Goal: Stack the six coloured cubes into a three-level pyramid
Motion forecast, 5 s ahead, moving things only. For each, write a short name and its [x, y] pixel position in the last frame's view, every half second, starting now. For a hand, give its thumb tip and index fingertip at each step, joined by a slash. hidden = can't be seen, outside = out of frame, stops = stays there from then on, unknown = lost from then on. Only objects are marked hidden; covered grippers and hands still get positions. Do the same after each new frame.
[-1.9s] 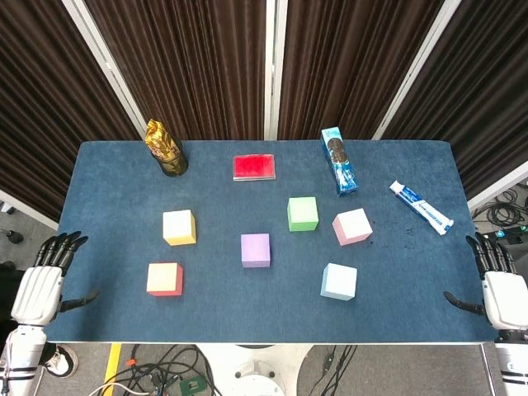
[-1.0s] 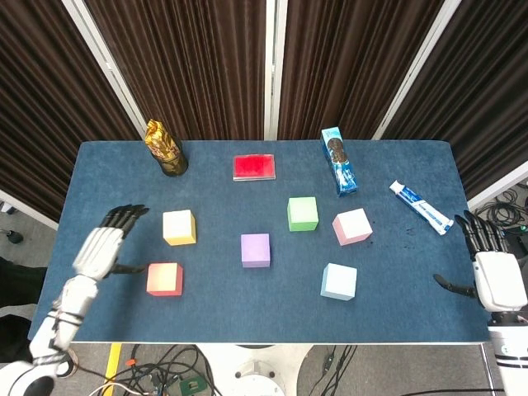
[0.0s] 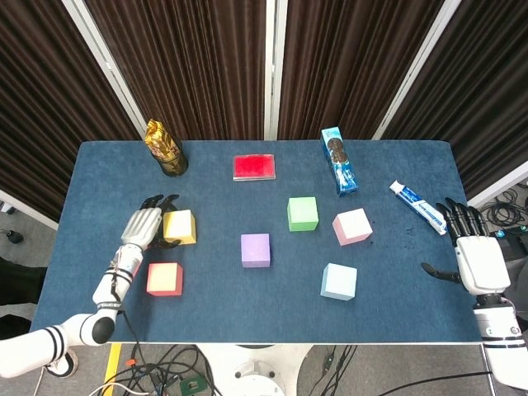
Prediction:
yellow cube: [179, 228] [196, 231] [205, 252] [216, 250] [224, 250] [225, 250] stops
left robot hand: [181, 241]/[178, 196] [198, 245]/[198, 200] [207, 266]/[209, 221] [218, 264]/[220, 221] [226, 264]/[227, 220] [228, 264]/[228, 219] [228, 265]/[228, 221] [230, 266]/[230, 222] stops
right robot hand: [422, 264]/[436, 204] [431, 259]/[449, 199] [441, 260]/[461, 200] [446, 258]/[470, 198] [450, 258]/[474, 198] [450, 258]/[474, 198] [450, 258]/[473, 198] [450, 259]/[473, 199] [449, 260]/[472, 201] [448, 261]/[469, 201] [440, 259]/[457, 199]

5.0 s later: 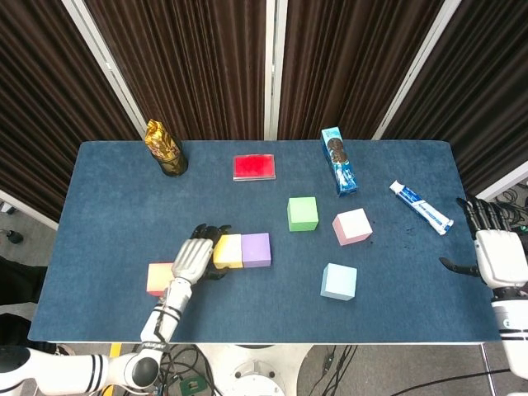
green cube: [303, 214] [303, 214] [303, 214] [303, 216] [304, 225] [290, 245] [285, 247] stops
left robot hand: [229, 268]/[231, 226] [145, 253]/[136, 205] [93, 262]/[75, 215] [74, 266]/[52, 220] [79, 266]/[58, 219] [78, 267]/[57, 220] [78, 269]/[57, 223] [77, 270]/[57, 223] [77, 271]/[58, 224] [79, 270]/[60, 224] [80, 271]/[62, 225]
right robot hand: [440, 259]/[457, 199] [384, 243]/[376, 186] [330, 237]/[310, 188] [304, 235]/[281, 189] [303, 241]/[282, 191] [289, 260]/[266, 212] [283, 262]/[257, 215] [281, 262]/[255, 216] [282, 264]/[256, 219] [285, 264]/[259, 220] [288, 265]/[261, 222]

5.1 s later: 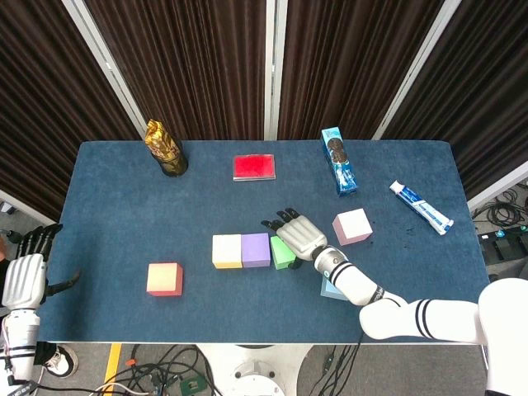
left robot hand: [80, 271]/[63, 225] [81, 271]/[63, 225] [81, 271]/[64, 224] [80, 273]/[63, 226] [80, 273]/[63, 227] [81, 272]/[63, 226] [82, 271]/[65, 225] [80, 271]/[63, 225] [78, 273]/[61, 227] [80, 275]/[64, 228] [90, 280]/[77, 232]
right robot hand: [289, 266]/[262, 222] [287, 262]/[262, 218] [286, 258]/[262, 213] [282, 259]/[258, 215] [280, 261]/[257, 216] [285, 258]/[263, 213] [296, 254]/[274, 205] [307, 248]/[290, 204] [298, 251]/[280, 206] [298, 247]/[280, 203] [318, 238]/[300, 193]

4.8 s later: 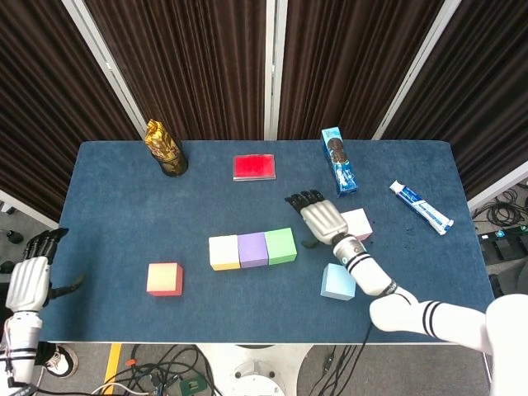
red-orange cube: [165, 279] [165, 279] [165, 279] [165, 279] [165, 279] [165, 279] [165, 278] [166, 252] [193, 238] [215, 233] [227, 241]
pink cube: [352, 227] [352, 227] [352, 227] [350, 225] [350, 199] [350, 194] [353, 194] [358, 191] [370, 190] [379, 192] [384, 194]
left robot hand: [83, 277]/[68, 229] [100, 285]/[90, 236] [113, 285]/[106, 237] [116, 288]/[108, 239] [136, 293]/[132, 243] [156, 297]/[156, 248] [161, 294]/[160, 245] [163, 269]/[156, 218] [190, 255]/[185, 203] [213, 248]/[208, 199] [224, 256]/[223, 206]
right robot hand: [302, 243]/[285, 199] [342, 231]/[322, 184] [366, 244]/[344, 200] [354, 240]/[334, 196] [351, 215]/[338, 164] [351, 209]/[340, 157] [353, 210]/[344, 156] [358, 207]/[350, 153] [370, 205]/[364, 150] [377, 207]/[372, 153] [383, 209]/[379, 155]

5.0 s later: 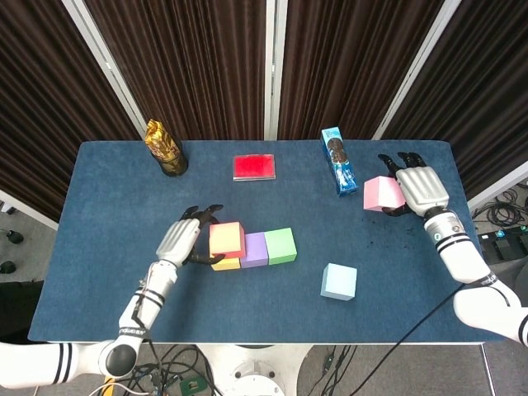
pink cube: [384, 194] [386, 196] [388, 197] [387, 198] [387, 199] [388, 200] [389, 200] [378, 200] [328, 219] [285, 235] [273, 234]
left robot hand: [224, 256]/[223, 206] [229, 257]/[229, 207] [230, 258]/[230, 209] [231, 259]/[231, 210] [232, 259]/[231, 211] [233, 261]/[233, 212] [230, 262]/[233, 215] [202, 267]/[204, 217] [138, 260]/[127, 213] [87, 254]/[65, 210] [86, 254]/[64, 210]
right robot hand: [383, 209]/[379, 155] [384, 210]/[380, 158] [386, 211]/[382, 158] [386, 212]/[382, 159] [385, 213]/[381, 160] [385, 214]/[382, 162] [387, 215]/[383, 163] [377, 215]/[371, 161] [332, 233]/[315, 181] [293, 248]/[266, 199] [279, 246]/[248, 200]

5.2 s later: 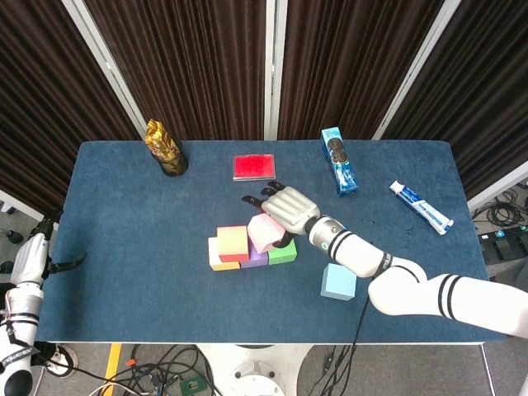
left robot hand: [85, 254]/[64, 210] [87, 256]/[66, 213] [88, 258]/[68, 213] [89, 259]/[70, 215] stops
right robot hand: [274, 244]/[242, 198] [273, 250]/[243, 204] [271, 254]/[243, 207] [268, 254]/[242, 206] [266, 255]/[241, 207] [264, 255]/[240, 206] [262, 255]/[238, 207] [262, 255]/[238, 208] [264, 261]/[237, 212] [256, 262]/[228, 210] [244, 264]/[217, 211]

